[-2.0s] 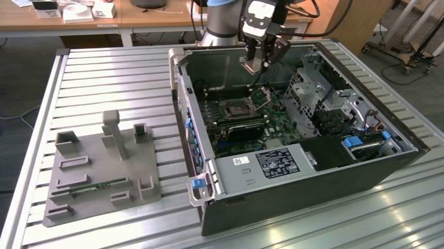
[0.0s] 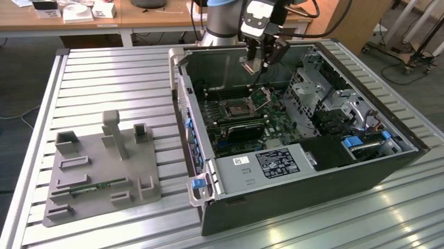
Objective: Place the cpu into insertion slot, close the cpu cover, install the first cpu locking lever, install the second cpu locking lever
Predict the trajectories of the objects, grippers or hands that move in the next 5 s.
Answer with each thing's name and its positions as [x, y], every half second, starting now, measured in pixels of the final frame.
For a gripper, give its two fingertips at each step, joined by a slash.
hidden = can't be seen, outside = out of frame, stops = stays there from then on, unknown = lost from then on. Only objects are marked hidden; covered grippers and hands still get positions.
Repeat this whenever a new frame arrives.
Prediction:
silver square CPU: [253, 66] [252, 66] [251, 67] [251, 69] [250, 69] [250, 69] [250, 69] [249, 70] [248, 71] stops
gripper: [264, 73]/[253, 62] [263, 74]/[254, 63] [263, 75]/[254, 64] [261, 76]/[254, 65] [261, 76]/[254, 65] [261, 76]/[254, 65] [261, 76]/[254, 65] [259, 77]/[252, 66] [257, 79]/[250, 68] stops

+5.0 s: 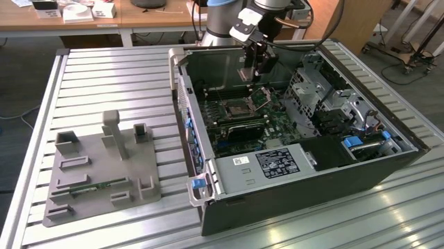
silver square CPU: [246, 74] [246, 74] [246, 75] [246, 77] [245, 78] [245, 80] [245, 80] [244, 81] [244, 82] [243, 84] [242, 86]
gripper: [256, 81]/[249, 70] [256, 81]/[249, 70] [256, 81]/[249, 70] [255, 83]/[249, 72] [254, 86]/[248, 75] [254, 87]/[247, 76] [254, 88]/[247, 77] [253, 88]/[247, 77] [253, 89]/[246, 78] [252, 91]/[245, 80] [251, 94]/[244, 83]

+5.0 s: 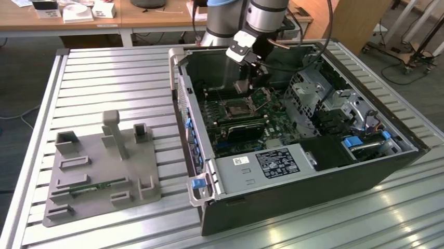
silver square CPU: [242, 86] [241, 89] [240, 91] [239, 93] [238, 95] [237, 98] [237, 100] [236, 101] stops
gripper: [251, 94]/[244, 83] [249, 96]/[243, 85] [249, 99]/[243, 88] [247, 100]/[241, 89] [246, 102]/[240, 91] [245, 104]/[239, 94] [244, 107]/[239, 96] [244, 108]/[239, 97] stops

